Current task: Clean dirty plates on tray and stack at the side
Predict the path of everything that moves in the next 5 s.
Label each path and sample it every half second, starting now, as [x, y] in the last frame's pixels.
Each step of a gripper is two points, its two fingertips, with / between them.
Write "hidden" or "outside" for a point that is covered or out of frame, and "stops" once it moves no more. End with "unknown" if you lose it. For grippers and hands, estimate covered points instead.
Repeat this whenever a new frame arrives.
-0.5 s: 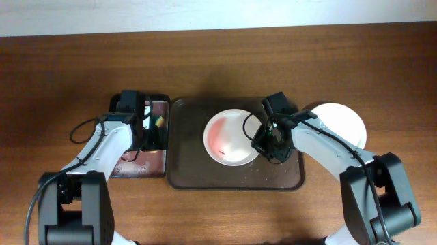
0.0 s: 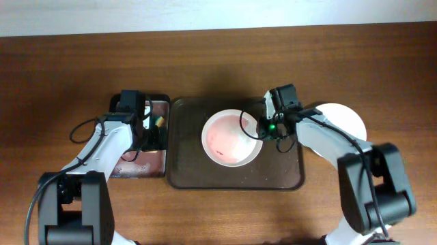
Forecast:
green and yellow sponge: [153, 133] [152, 134] [151, 135] [149, 135] hidden [117, 86] [138, 91] [172, 101] [206, 111] [218, 120] [198, 127]
robot's left gripper: [133, 147]/[164, 144] [133, 147]/[164, 144] [134, 145]/[164, 142] [143, 135]/[152, 134] [137, 120]/[137, 120] [119, 99]/[119, 99] [137, 127]/[137, 127] [229, 118]/[229, 118] [210, 138]/[210, 138] [227, 141]/[227, 141] [205, 124]/[205, 124]
robot's right gripper: [257, 130]/[265, 130] [253, 146]/[260, 150] [262, 142]/[262, 142] [262, 142]/[262, 142] [262, 143]/[262, 143] [262, 143]/[262, 143] [262, 143]/[262, 143] [261, 149]/[261, 149] stops

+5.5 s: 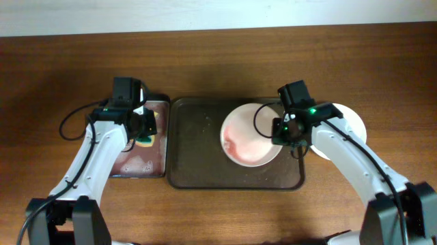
white plate with red smear: [251, 135] [251, 117] [270, 107] [316, 123] [335, 132] stops
green and yellow sponge: [146, 129] [147, 139] stops
robot's left gripper: [144, 127]/[144, 127] [144, 142]/[144, 142] [134, 136]/[153, 133] [126, 130]/[153, 125] [129, 143]/[161, 137] [115, 166]/[150, 161] [112, 169]/[149, 166] [113, 170]/[149, 167] [113, 170]/[149, 167] [116, 165]/[152, 164] [118, 154]/[155, 156]
robot's right gripper: [282, 137]/[282, 137] [286, 114]/[286, 114] [288, 107]/[288, 107] [370, 140]/[370, 140] [303, 135]/[329, 145] [306, 157]/[343, 157] [318, 164]/[358, 163] [312, 142]/[351, 137] [302, 150]/[337, 145] stops

